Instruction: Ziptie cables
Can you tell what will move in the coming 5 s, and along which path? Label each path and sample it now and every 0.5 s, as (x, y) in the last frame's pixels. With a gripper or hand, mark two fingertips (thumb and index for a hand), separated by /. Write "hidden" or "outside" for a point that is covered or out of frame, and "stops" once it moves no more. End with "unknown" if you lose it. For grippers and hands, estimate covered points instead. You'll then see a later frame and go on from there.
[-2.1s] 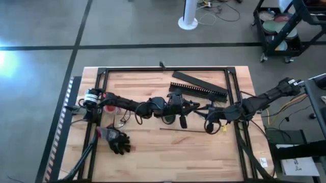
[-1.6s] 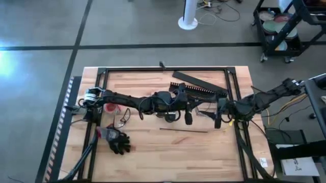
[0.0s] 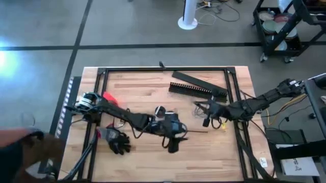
grey cable bundle: (199, 110) (197, 110) (197, 110) (194, 101) (186, 92) (185, 99) (185, 107) (186, 112) (190, 121) (195, 127) (197, 133)
left gripper: (185, 129)/(186, 139) (175, 132)/(174, 137) (165, 133)/(163, 138) (163, 134)/(161, 140) (163, 134)/(162, 140) (164, 136)/(163, 141) (165, 137)/(164, 142) (168, 137)/(167, 142) stops
right gripper: (194, 102)/(194, 104) (192, 101)/(192, 103) (191, 104)/(192, 106) (187, 91)/(188, 93) (176, 77)/(176, 79) (185, 97)/(185, 98) (194, 116)/(194, 118) (196, 127)/(197, 129) (201, 138)/(202, 139) (206, 148)/(207, 149) (208, 156)/(210, 157)

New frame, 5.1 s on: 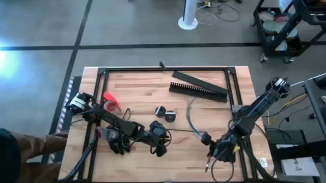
grey cable bundle: (198, 135) (199, 137) (199, 140) (199, 140) (200, 141) stops
left gripper: (169, 137)/(169, 141) (169, 137)/(169, 141) (170, 137)/(169, 141) (172, 136)/(172, 140) (174, 133)/(175, 137) (171, 131)/(172, 136) (165, 130)/(165, 135) (160, 130)/(160, 135) (155, 130)/(156, 136) (150, 130)/(151, 136) (152, 131)/(152, 135)
right gripper: (209, 157)/(210, 158) (209, 160)/(211, 161) (209, 162)/(211, 163) (207, 165)/(209, 166) (204, 165)/(208, 170) (202, 156)/(208, 165) (202, 143)/(206, 153) (190, 136)/(192, 145) (176, 131)/(176, 138) (161, 126)/(160, 130) (161, 126)/(160, 130)

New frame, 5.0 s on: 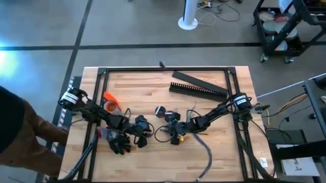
left gripper: (152, 131)/(152, 135) (153, 130)/(153, 134) (157, 128)/(157, 133) (161, 127)/(162, 131) (165, 125)/(166, 129) (169, 122)/(169, 126) (172, 119)/(172, 122) stops
right gripper: (161, 126)/(160, 130) (162, 127)/(161, 131) (164, 126)/(164, 129) (166, 125)/(167, 128) (168, 125)/(169, 127) (170, 124)/(171, 125) (172, 122)/(173, 124) stops

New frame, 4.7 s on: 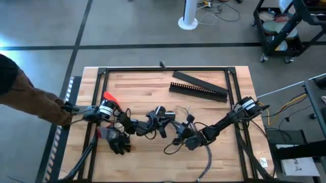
black zip tie: (186, 129) (186, 129) (187, 128) (187, 128) (188, 128) (188, 128) (187, 130) (187, 133) (190, 133) (192, 132) (193, 131)
left gripper: (173, 119)/(172, 120) (173, 119)/(173, 120) (174, 119)/(173, 120) (175, 118)/(174, 120) (175, 117)/(175, 120) (173, 117)/(173, 122) (168, 123)/(169, 127) (170, 132)/(170, 136) (173, 135)/(172, 139) (177, 133)/(175, 137) (180, 131)/(179, 136)
right gripper: (173, 121)/(172, 123) (174, 121)/(172, 123) (176, 119)/(174, 124) (176, 118)/(175, 123) (175, 119)/(174, 121) (174, 120)/(174, 121) (172, 125)/(172, 127) (172, 134)/(172, 135) (173, 137)/(174, 138) (177, 137)/(178, 138) (180, 137)/(181, 138)
hand on the left: outside outside outside outside outside (33, 114)/(37, 119) (15, 105)/(20, 108) (13, 109)/(19, 112) (16, 111)/(23, 113) (14, 110)/(19, 112) (13, 109)/(19, 111)

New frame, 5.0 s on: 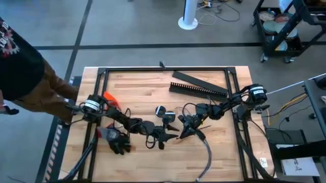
left gripper: (180, 131)/(179, 136) (181, 138)/(180, 141) (181, 139)/(181, 141) (182, 138)/(181, 140) (182, 137)/(181, 138) (180, 132)/(180, 134) (180, 130)/(179, 132) stops
right gripper: (180, 137)/(181, 138) (180, 138)/(181, 139) (181, 138)/(182, 139) (180, 138)/(181, 139) (179, 136)/(181, 138) (177, 130)/(180, 137) (177, 129)/(179, 133) (177, 128)/(179, 132) stops

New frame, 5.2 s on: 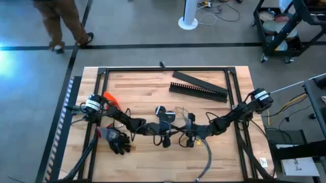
left gripper: (180, 129)/(180, 132) (180, 129)/(179, 132) (179, 130)/(178, 133) (179, 133)/(178, 135) (179, 136)/(178, 138) (180, 137)/(179, 139) stops
right gripper: (177, 129)/(178, 131) (177, 129)/(178, 130) (177, 130)/(177, 132) (177, 133)/(178, 135) (178, 135)/(179, 139) (178, 136)/(180, 141) stops

